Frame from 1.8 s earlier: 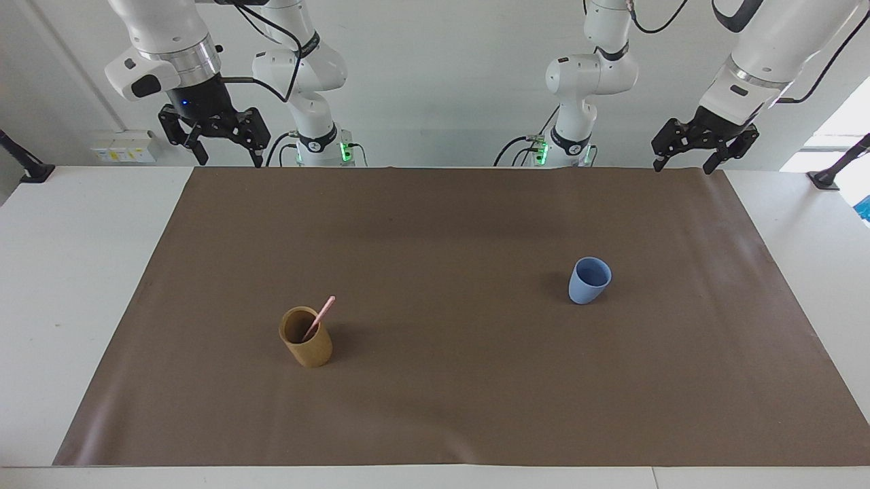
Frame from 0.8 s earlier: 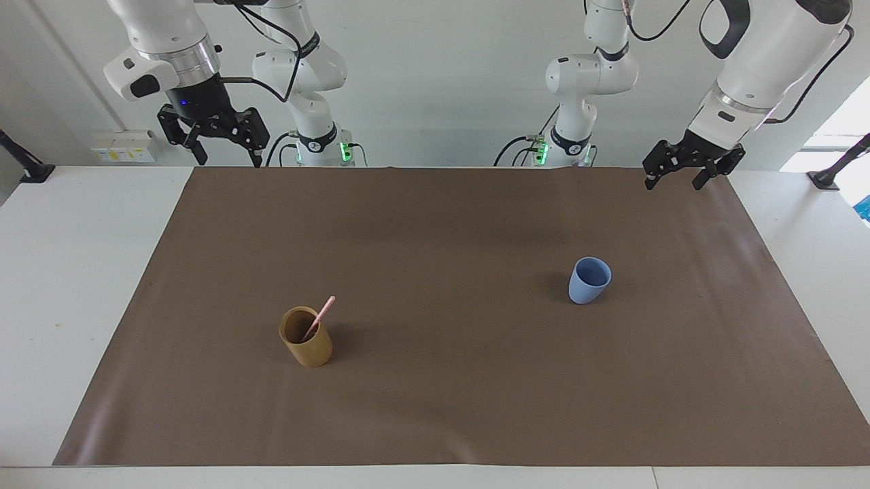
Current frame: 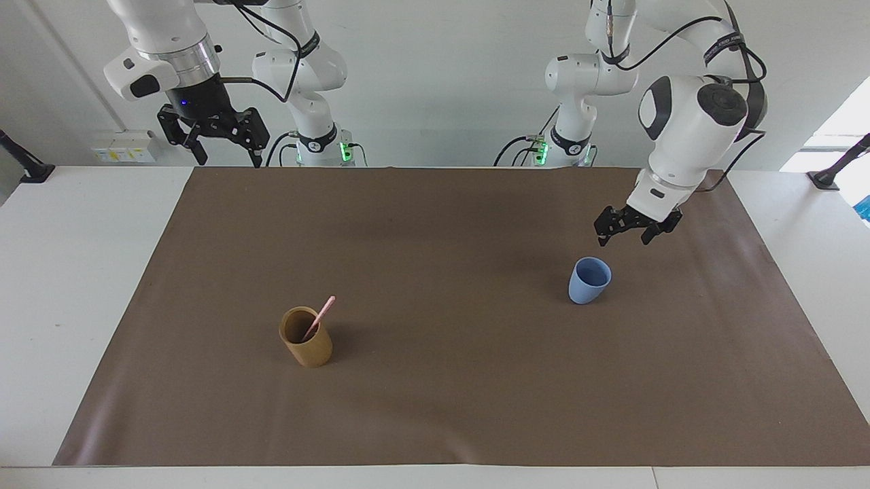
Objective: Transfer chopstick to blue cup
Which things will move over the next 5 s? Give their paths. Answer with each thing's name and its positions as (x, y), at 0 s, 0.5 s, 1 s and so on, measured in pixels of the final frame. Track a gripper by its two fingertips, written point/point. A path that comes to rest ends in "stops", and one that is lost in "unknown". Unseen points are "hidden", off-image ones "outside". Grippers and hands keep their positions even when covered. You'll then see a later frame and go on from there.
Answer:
blue cup: (589, 280) (589, 280) (589, 280) (589, 279) (578, 274) (519, 266) (463, 267) (441, 272) (435, 275) (438, 284) (439, 287)
robot's left gripper: (605, 245)/(645, 242) (595, 279)/(632, 275) (590, 273)/(624, 269) (600, 275)/(611, 274) (613, 272)/(615, 271) (525, 251)/(527, 251) (474, 265)/(476, 265) (451, 262)/(453, 262) (453, 272)/(455, 271) (449, 274)/(460, 272) (463, 268)/(500, 257)
robot's right gripper: (204, 161)/(256, 163) (204, 161)/(256, 163) (204, 161)/(256, 163) (204, 161)/(256, 163) (204, 161)/(256, 163) (202, 161)/(254, 164) (204, 166)/(255, 169) (242, 210)/(294, 209) (281, 267)/(332, 263) (300, 298)/(345, 293) (315, 310)/(342, 307)

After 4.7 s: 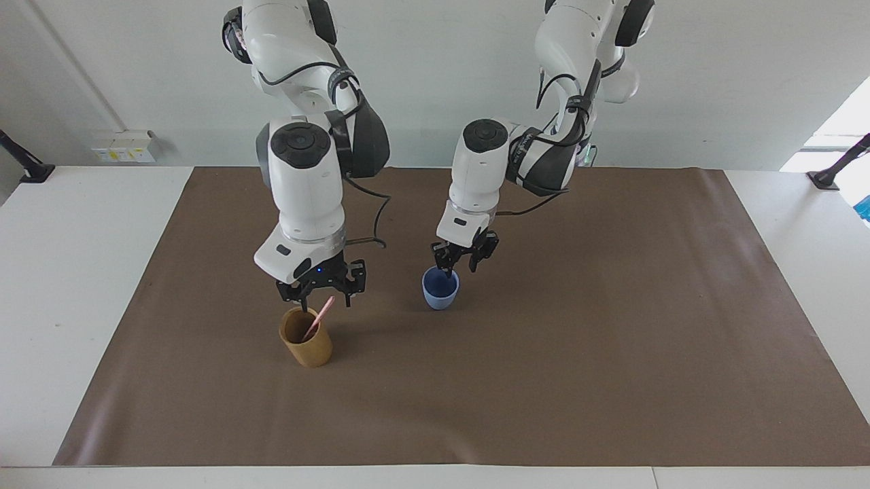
pink chopstick: (315, 325) (313, 326) (311, 324) (296, 299) (312, 263) (386, 249) (434, 249) (436, 257) (438, 262) (445, 261) (450, 261)
robot's left gripper: (450, 277)/(470, 272) (490, 260)/(528, 248) (590, 236)/(633, 232) (628, 216)/(674, 217) (657, 194)/(702, 195) (652, 191)/(697, 193) (665, 171)/(713, 172) stops
robot's right gripper: (305, 307)/(346, 302) (312, 311)/(336, 308) (315, 307)/(320, 307) (287, 278)/(292, 278) (278, 214)/(283, 213) (376, 214)/(381, 213) (431, 218)/(435, 218) (434, 226)/(438, 225) (433, 232)/(437, 231) (426, 231)/(446, 226) (338, 218)/(388, 213)

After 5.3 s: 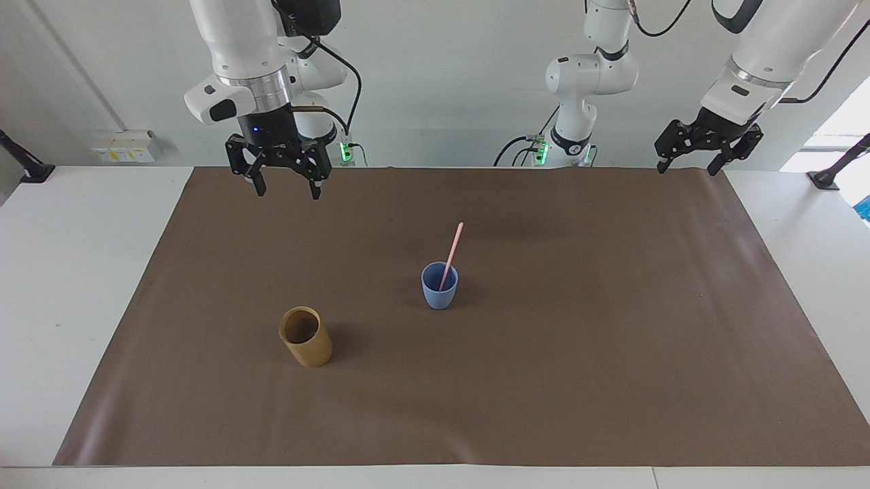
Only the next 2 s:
robot's right gripper: (267, 194)/(318, 197) (237, 159)/(286, 167) (227, 159)/(275, 166) (218, 164)/(267, 169) (217, 168)/(266, 173)

